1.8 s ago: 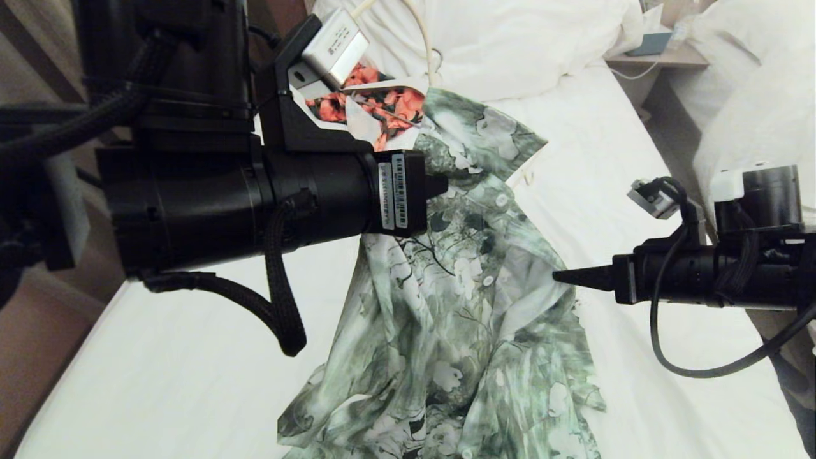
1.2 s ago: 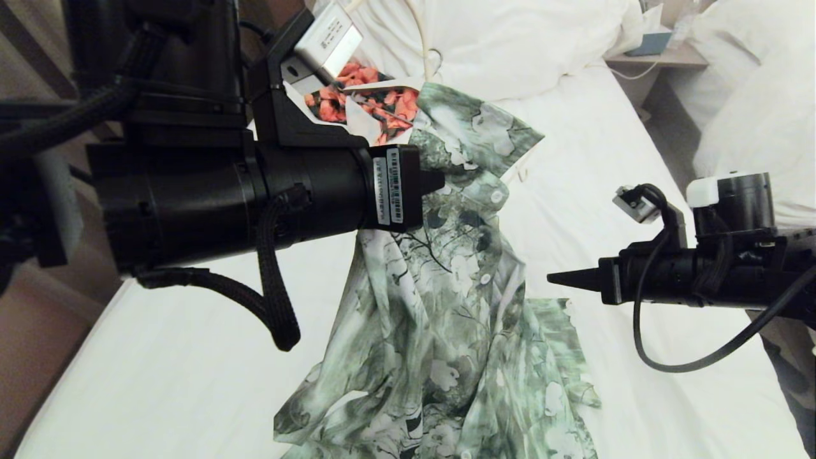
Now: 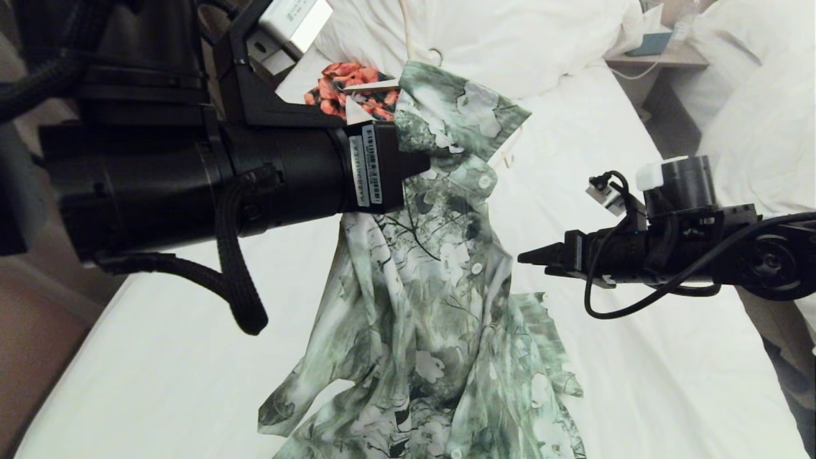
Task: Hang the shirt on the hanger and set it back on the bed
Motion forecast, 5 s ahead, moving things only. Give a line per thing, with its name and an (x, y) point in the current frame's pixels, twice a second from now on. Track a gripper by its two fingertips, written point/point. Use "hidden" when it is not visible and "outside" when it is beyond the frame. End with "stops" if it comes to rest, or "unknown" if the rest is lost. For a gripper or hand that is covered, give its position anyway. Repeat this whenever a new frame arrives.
green floral shirt: (428, 306) (424, 303) (420, 301) (419, 300) (437, 302) (453, 307) (467, 317) (473, 323) (467, 319) (459, 313) (459, 312)
cream wire hanger: (427, 143) (424, 140) (420, 137) (419, 136) (439, 147) (463, 166) (485, 191) (490, 204) (483, 197) (473, 187) (472, 186)
robot's left gripper: (419, 164)/(424, 164) (413, 159)/(418, 159) (412, 158)/(417, 158) (411, 157)/(416, 157) (427, 170)/(431, 170) (448, 194)/(453, 194) (464, 220)/(469, 221) (470, 235)/(475, 235) (458, 216)/(463, 217) (450, 211)/(456, 212) (452, 210)/(458, 211)
robot's right gripper: (514, 256)/(541, 267) (491, 254)/(525, 268) (477, 249)/(503, 262) (487, 255)/(487, 255) (522, 230)/(523, 230) (550, 203)/(551, 204) (564, 190)/(564, 190) (571, 182)/(571, 183) (573, 185)/(573, 186) (570, 191)/(570, 191) (566, 173)/(567, 173)

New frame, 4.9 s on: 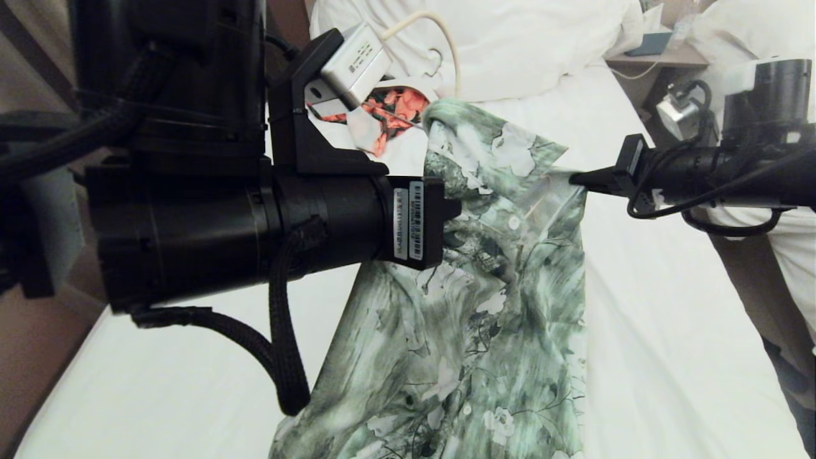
green floral shirt: (456, 312) (473, 312) (490, 312) (508, 311) (546, 296) (574, 273) (584, 261) (590, 241) (596, 229) (602, 229) (606, 234)
cream wire hanger: (469, 185) (494, 196) (518, 208) (548, 215) (584, 193) (600, 162) (606, 148) (608, 132) (612, 123) (618, 128) (624, 138)
robot's left gripper: (450, 207)/(455, 208) (470, 225)/(476, 226) (496, 254)/(502, 256) (525, 273)/(531, 276) (572, 245)/(580, 247) (590, 203)/(598, 204) (590, 191)/(598, 192) (590, 164)/(598, 164) (592, 168)/(600, 169) (598, 180)/(606, 181) (603, 185)/(612, 186)
robot's right gripper: (567, 177)/(568, 178) (564, 160)/(565, 160) (550, 146)/(550, 147) (547, 134)/(548, 134) (576, 115)/(577, 116) (625, 162)/(625, 163) (649, 167)/(649, 168) (648, 149)/(652, 165) (683, 94)/(687, 137) outside outside

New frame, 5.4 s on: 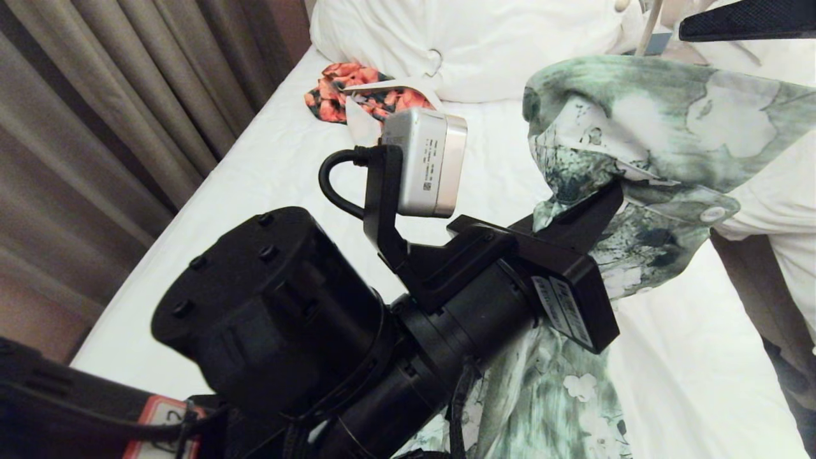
green floral shirt: (606, 242) (609, 244) (604, 236) (587, 248) (575, 256) (573, 257) (567, 258) (550, 273) (532, 287) (525, 286) (525, 280)
cream wire hanger: (627, 148) (627, 152) (620, 135) (613, 143) (610, 147) (615, 144) (622, 140) (620, 146) (614, 154) stops
robot's left gripper: (606, 193)/(614, 194) (607, 195)/(615, 196) (606, 185)/(615, 186) (593, 192)/(601, 194) (571, 212)/(580, 215) (533, 196)/(625, 226) (503, 179)/(627, 219) (488, 145)/(543, 155) (429, 72)/(430, 72) (419, 79)/(420, 79) (417, 94)/(418, 94)
robot's right gripper: outside/(680, 14) outside/(619, 13) outside outside outside outside outside outside outside/(620, 0) outside (648, 4)/(650, 4)

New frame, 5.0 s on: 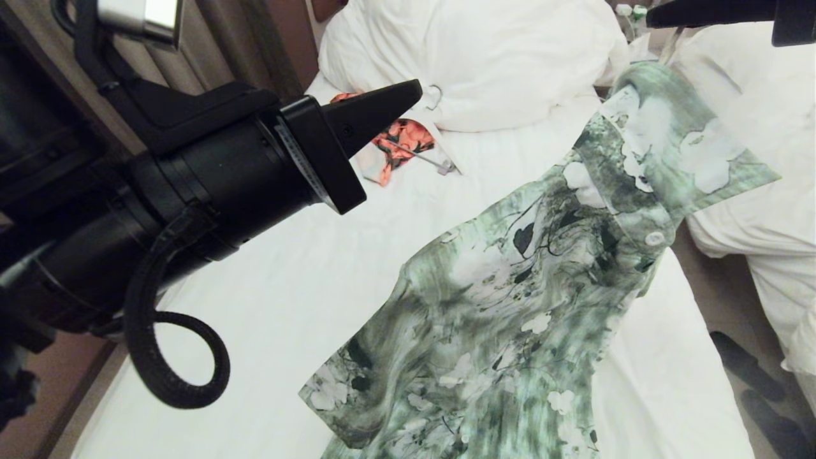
green floral shirt: (525, 280) (541, 263) (536, 241) (541, 224) (563, 200) (584, 180) (590, 182) (589, 184) (584, 184) (579, 184) (572, 185)
cream wire hanger: (612, 159) (606, 136) (602, 114) (605, 98) (623, 81) (640, 69) (644, 74) (641, 78) (636, 80) stops
robot's left gripper: (417, 94)/(418, 94) (413, 91)/(414, 91) (410, 85)/(411, 85) (407, 83)/(409, 83) (409, 86)/(411, 86) (435, 154)/(436, 154) (413, 177)/(439, 192) (381, 171)/(426, 198) (396, 173)/(452, 202) (416, 189)/(445, 205) (420, 194)/(421, 195)
robot's right gripper: (648, 4)/(650, 4) outside outside outside outside outside outside outside outside stops

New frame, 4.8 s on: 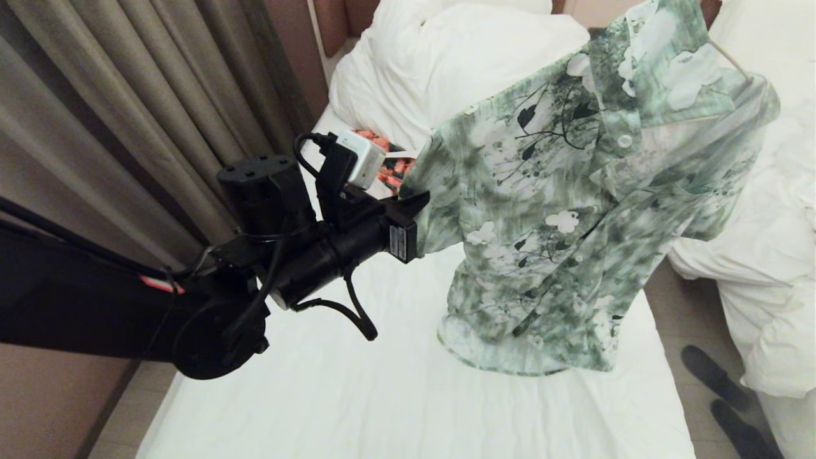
green floral shirt: (576, 184) (567, 187) (566, 188) (569, 186) (576, 186) (600, 193) (597, 198) (592, 202) (581, 172) (576, 157) (578, 150)
cream wire hanger: (632, 84) (631, 84) (641, 81) (658, 76) (673, 74) (685, 79) (678, 87) (656, 94) (644, 51) (637, 35) (636, 30)
robot's left gripper: (426, 196)/(427, 197) (408, 197)/(409, 197) (395, 196)/(396, 196) (392, 197)/(393, 198) (393, 197)/(394, 198) (371, 172)/(403, 190) (324, 139)/(347, 148) (269, 129)/(270, 129) (269, 134)/(270, 134) stops

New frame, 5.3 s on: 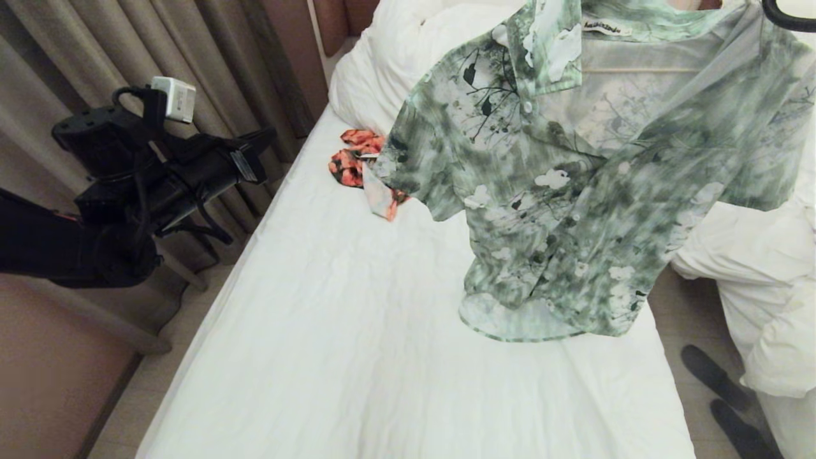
green floral shirt: (580, 150) (568, 171) (565, 183) (562, 195) (557, 199) (549, 199) (541, 202) (541, 207) (538, 202) (506, 189) (492, 185)
cream wire hanger: (640, 32) (623, 62) (605, 80) (586, 98) (573, 104) (561, 109) (546, 119) (535, 128) (533, 119) (512, 103) (510, 84)
robot's left gripper: (277, 133)/(278, 134) (313, 108)/(314, 108) (385, 129)/(387, 129) (439, 164)/(441, 164) (446, 177)/(492, 194) (429, 163)/(496, 186) (425, 158)/(500, 181) (412, 143)/(469, 157) (410, 130)/(411, 131) (344, 107)/(346, 107) (345, 130)/(347, 130)

